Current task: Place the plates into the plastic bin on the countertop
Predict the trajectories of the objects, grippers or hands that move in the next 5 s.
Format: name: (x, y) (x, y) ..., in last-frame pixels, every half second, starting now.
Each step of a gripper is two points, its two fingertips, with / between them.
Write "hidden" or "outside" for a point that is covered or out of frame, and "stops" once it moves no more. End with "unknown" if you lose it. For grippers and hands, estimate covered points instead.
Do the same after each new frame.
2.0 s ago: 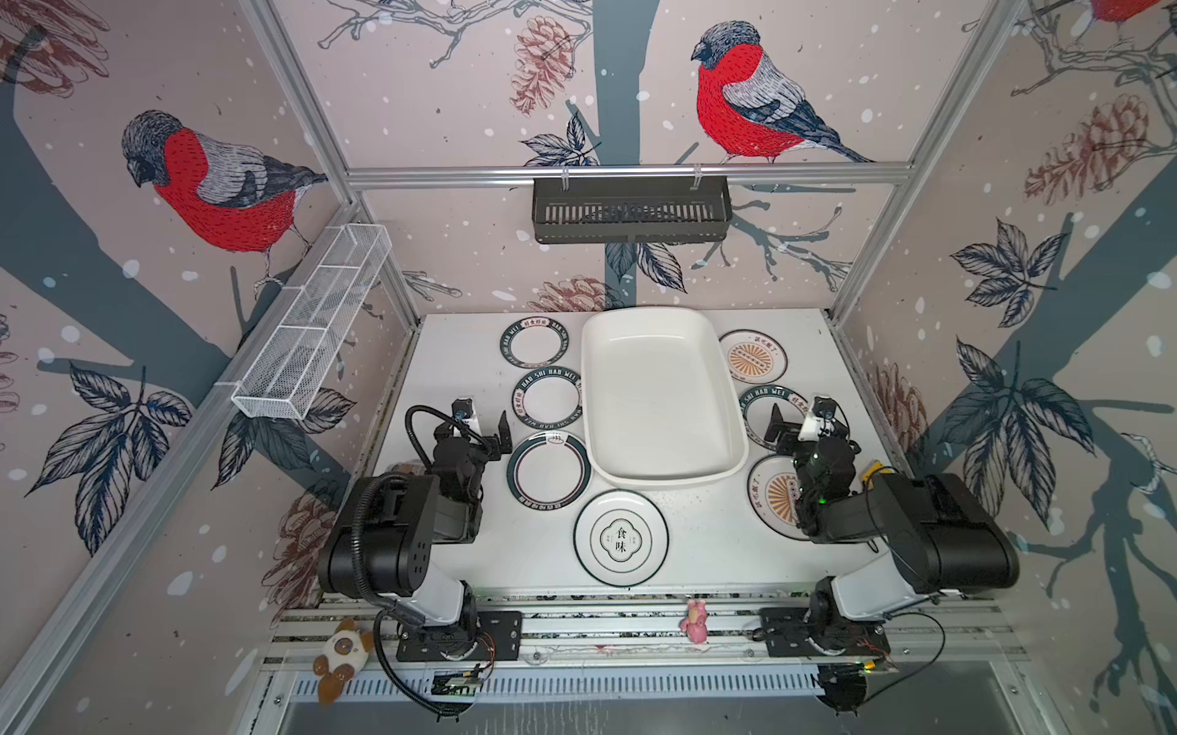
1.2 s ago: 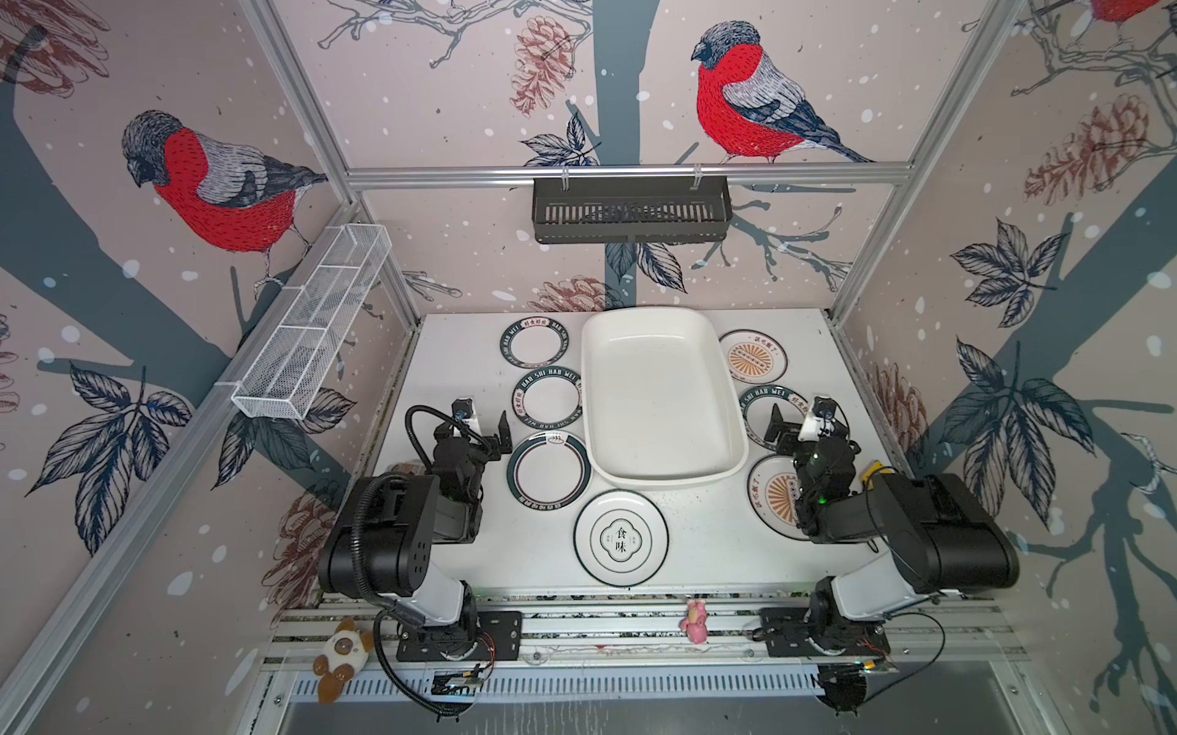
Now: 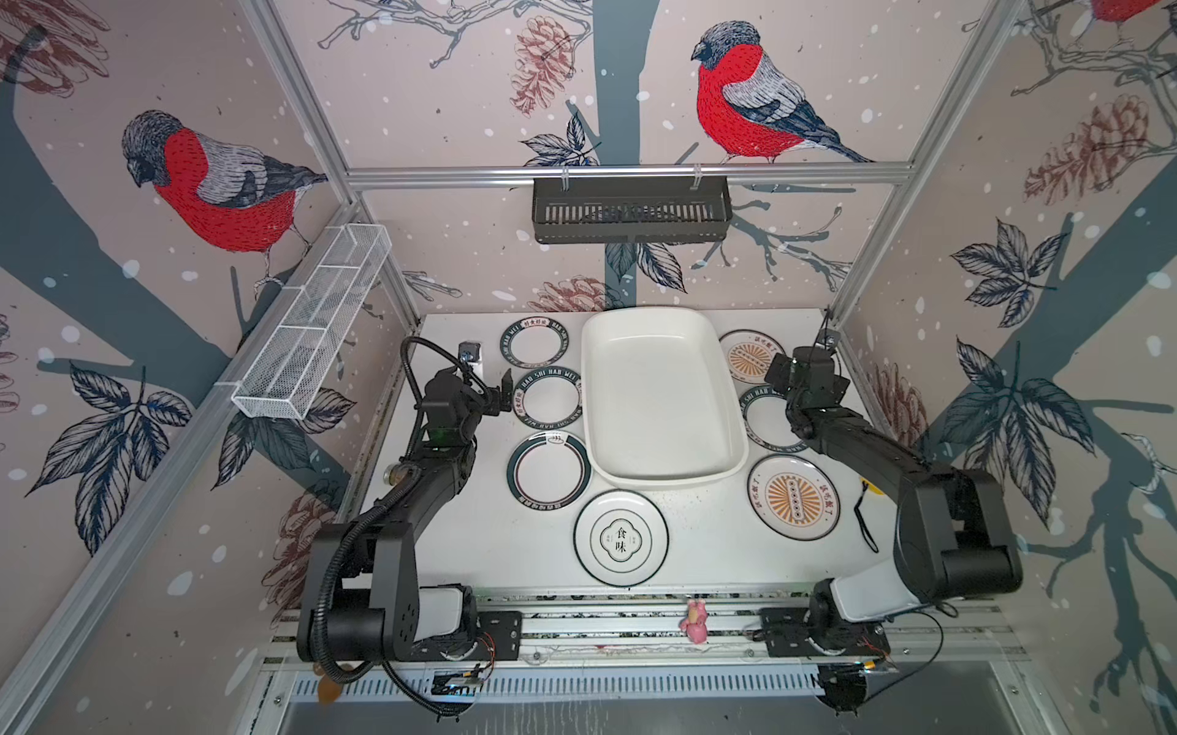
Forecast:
small orange sunburst plate: (750, 356) (750, 356) (750, 356) (750, 356) (750, 356) (750, 356) (750, 356) (751, 356) (754, 352) (762, 345) (759, 331)
robot's left gripper: (463, 365)/(509, 371) (479, 358)/(522, 371) (481, 356)/(524, 367) (494, 368)/(534, 378) (509, 371)/(546, 383) stops
robot's right gripper: (784, 360)/(829, 377) (782, 363)/(817, 385) (778, 362)/(808, 384) (779, 349)/(803, 368) (775, 355)/(795, 373) (770, 356)/(785, 369) (774, 359)/(784, 369) (777, 365)/(780, 369) (783, 363)/(784, 364) (796, 353)/(797, 355) (804, 339)/(805, 340)

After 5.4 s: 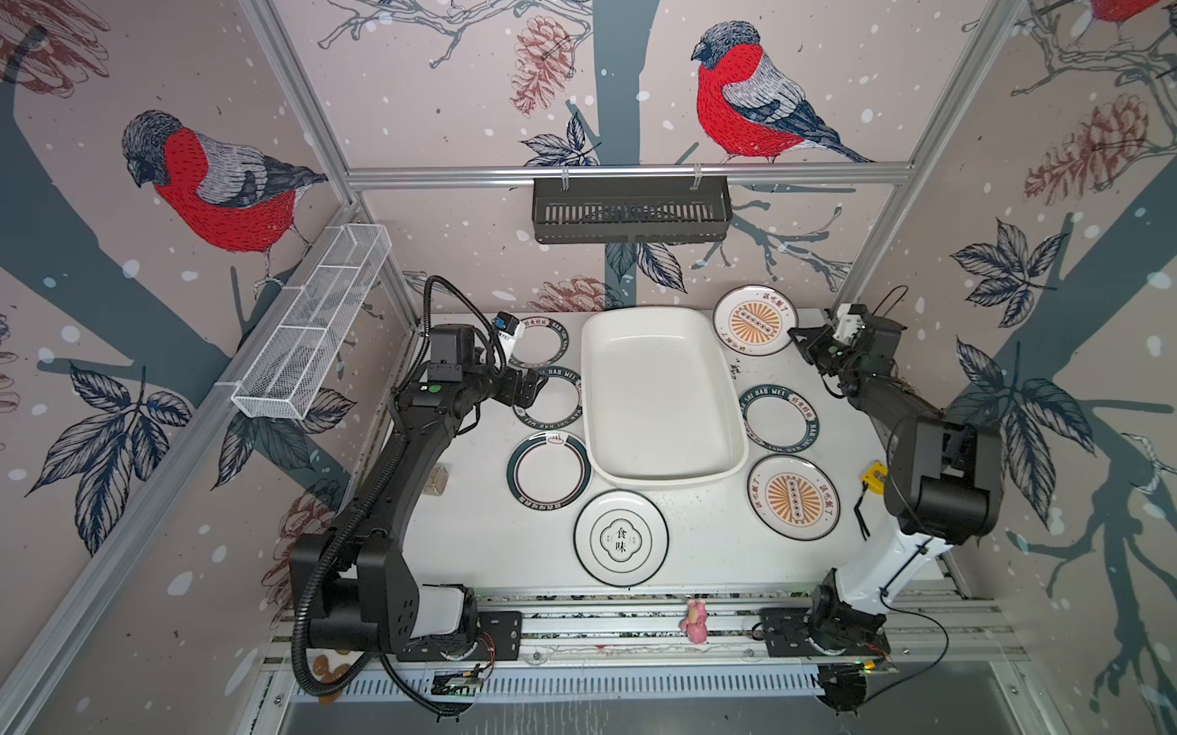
small orange sunburst plate: (756, 320) (673, 336) (633, 360) stops
robot's left gripper: (508, 361)/(546, 377) (505, 347)/(544, 364) (501, 338)/(542, 353) (504, 344)/(544, 358) (507, 344)/(546, 358) (507, 343)/(547, 358) (506, 343)/(546, 357) (501, 342)/(543, 356) (518, 345)/(556, 364) (542, 362)/(575, 385) (546, 360)/(578, 383)
robot's right gripper: (788, 330)/(789, 331) (709, 337)/(710, 338) (666, 357)/(667, 358) (660, 357)/(661, 358) (656, 358)/(659, 361) (656, 357)/(663, 363) (655, 351)/(669, 360) (663, 326)/(679, 335) (774, 361)/(788, 378) (819, 412)/(833, 435) (815, 425)/(826, 445)

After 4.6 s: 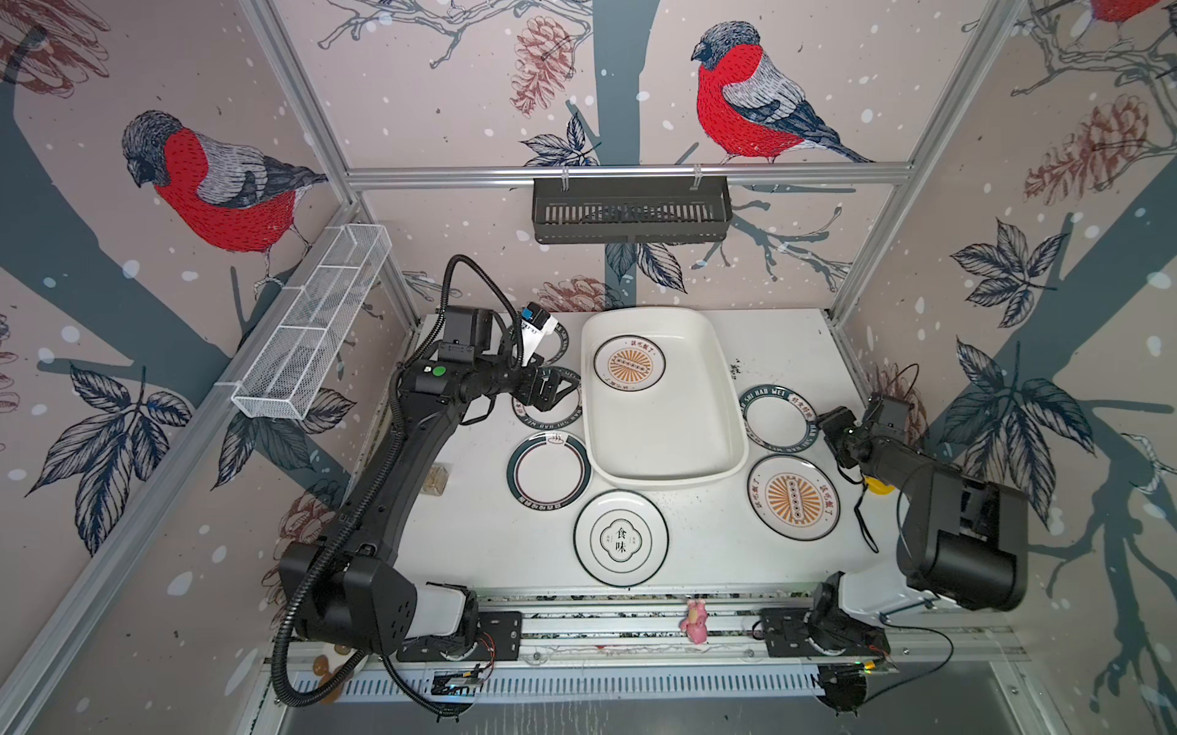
green-rimmed plate: (778, 419) (778, 419) (778, 419) (778, 419) (778, 418) (778, 413) (782, 406) (791, 387) (795, 364) (769, 340) (723, 325)
robot's right gripper: (818, 418)/(832, 441) (814, 426)/(825, 445) (810, 428)/(817, 442) (809, 426)/(814, 437) (810, 430)/(813, 435) (812, 429)/(812, 430) (815, 423)/(815, 424) (824, 404)/(824, 406) (830, 381)/(831, 382) (815, 357)/(815, 359) (761, 328)/(762, 329)

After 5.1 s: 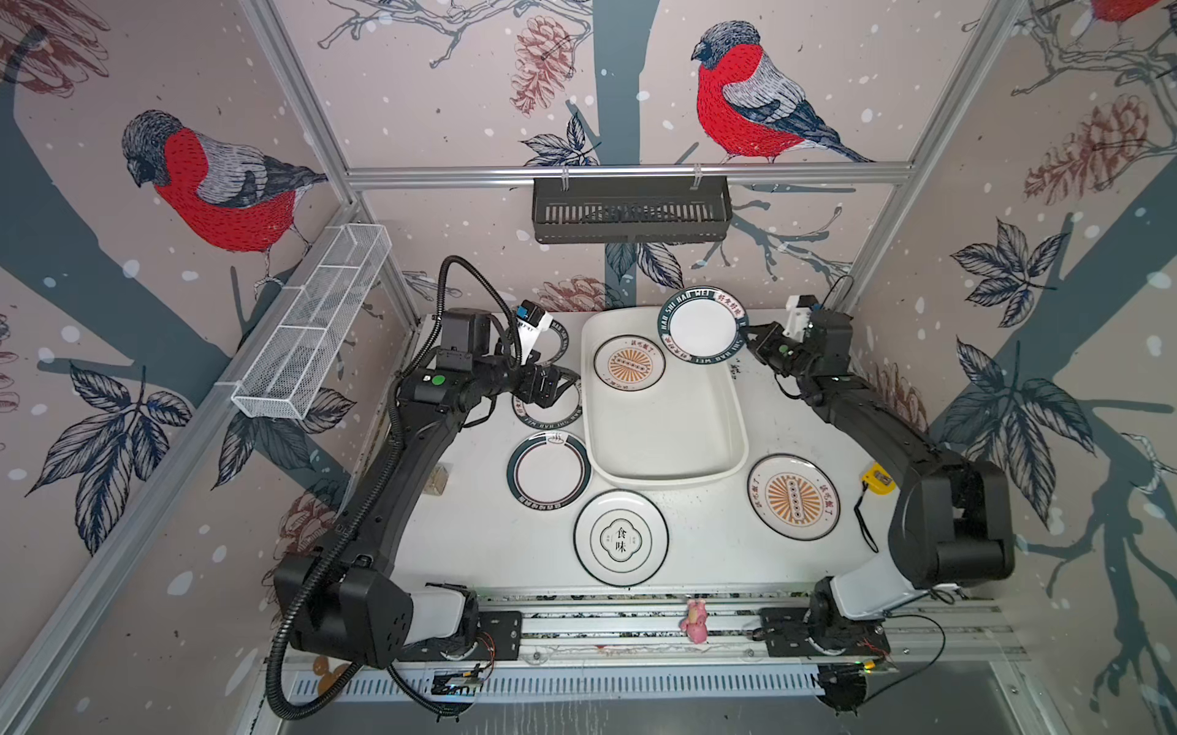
green-rimmed plate: (703, 325) (660, 340) (643, 344) (637, 348) (632, 352) (631, 358) stops
robot's right gripper: (741, 329)/(742, 330) (689, 341)/(690, 342) (676, 341)/(677, 341) (670, 345)/(671, 345) (664, 345)/(665, 346) (662, 352)/(663, 353) (661, 354)/(663, 355) (660, 355)/(664, 357) (661, 356)/(667, 361) (660, 352)/(670, 359) (674, 320)/(689, 329)

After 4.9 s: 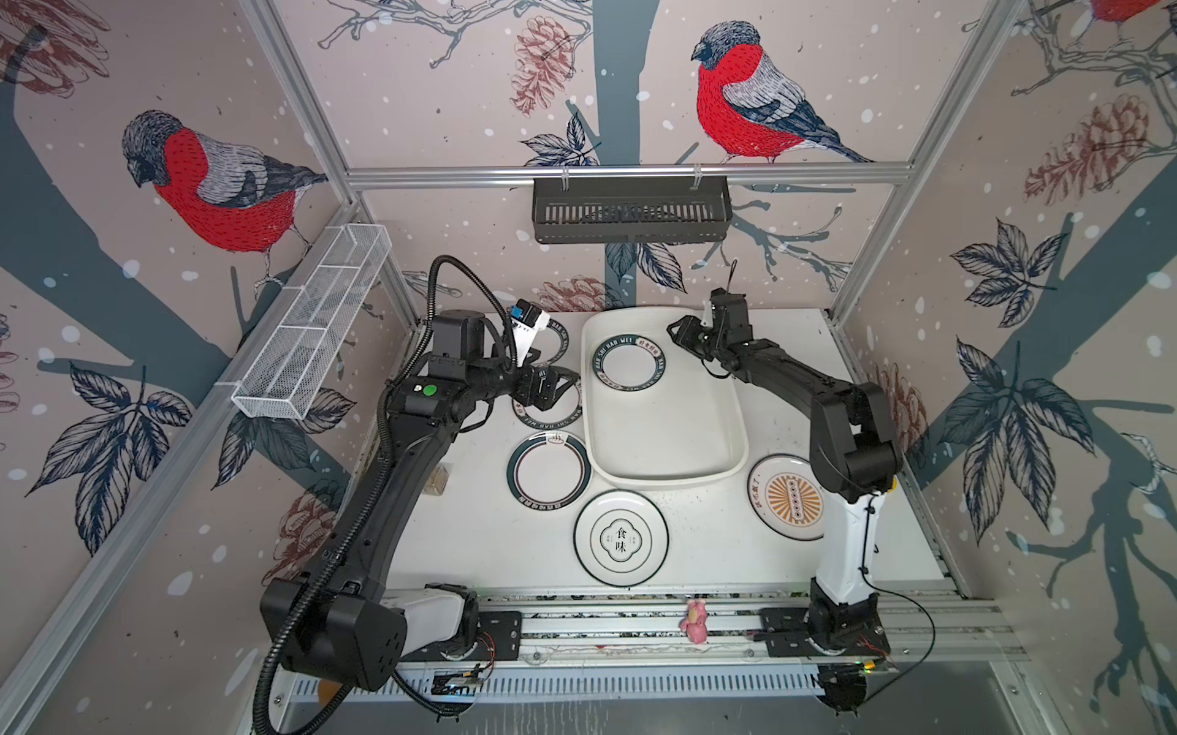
robot's right gripper: (668, 328)/(680, 335) (710, 343)/(732, 355) (794, 400)/(819, 425) (841, 436)/(863, 471) (836, 470)/(858, 507) (831, 487)/(856, 524) (816, 492)/(842, 529) (815, 491)/(840, 527) (809, 493)/(834, 530) (803, 483)/(826, 519) (800, 474)/(818, 505)

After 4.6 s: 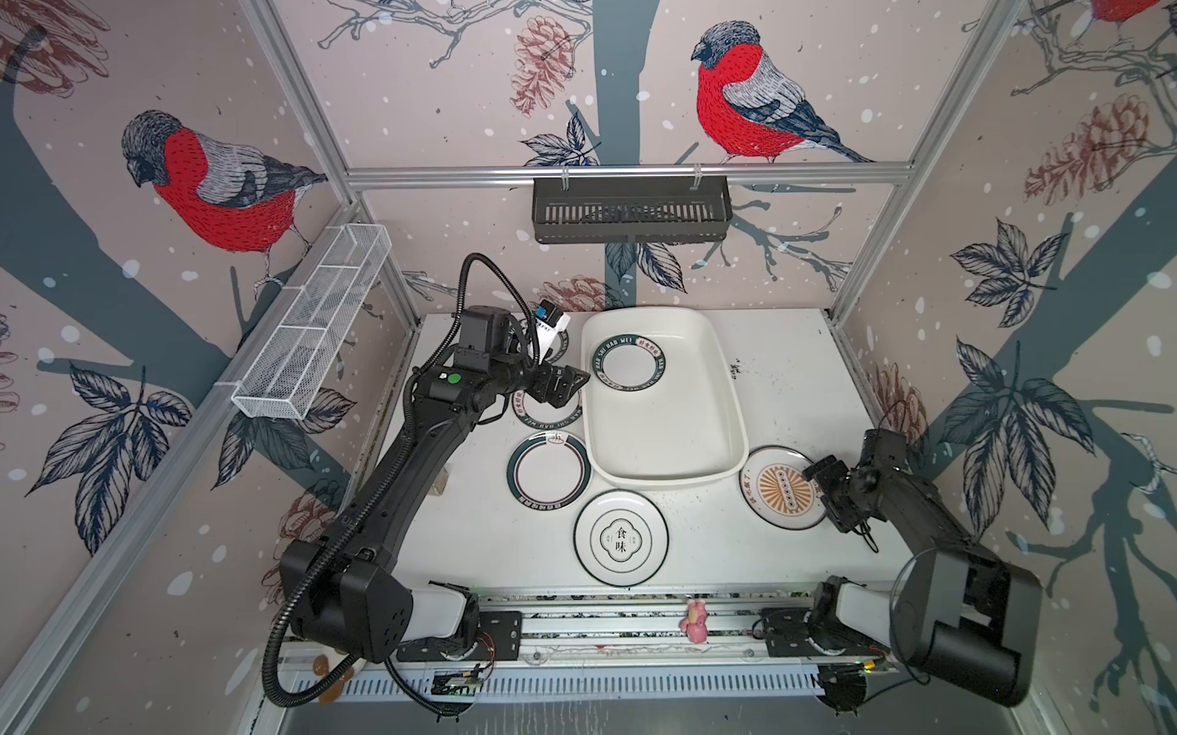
large orange sunburst plate: (785, 487) (781, 483) (776, 480) (776, 480) (776, 477) (776, 474) (776, 471) (776, 467) (777, 468) (779, 466) (783, 458)
robot's right gripper: (802, 480)/(824, 515) (801, 473)/(818, 504) (800, 479)/(818, 509) (791, 490)/(807, 521) (786, 490)/(798, 518) (787, 495)/(796, 518) (787, 498)/(792, 514) (787, 502)/(790, 511) (789, 506)/(790, 510) (794, 498)/(795, 501) (799, 490)/(800, 492)

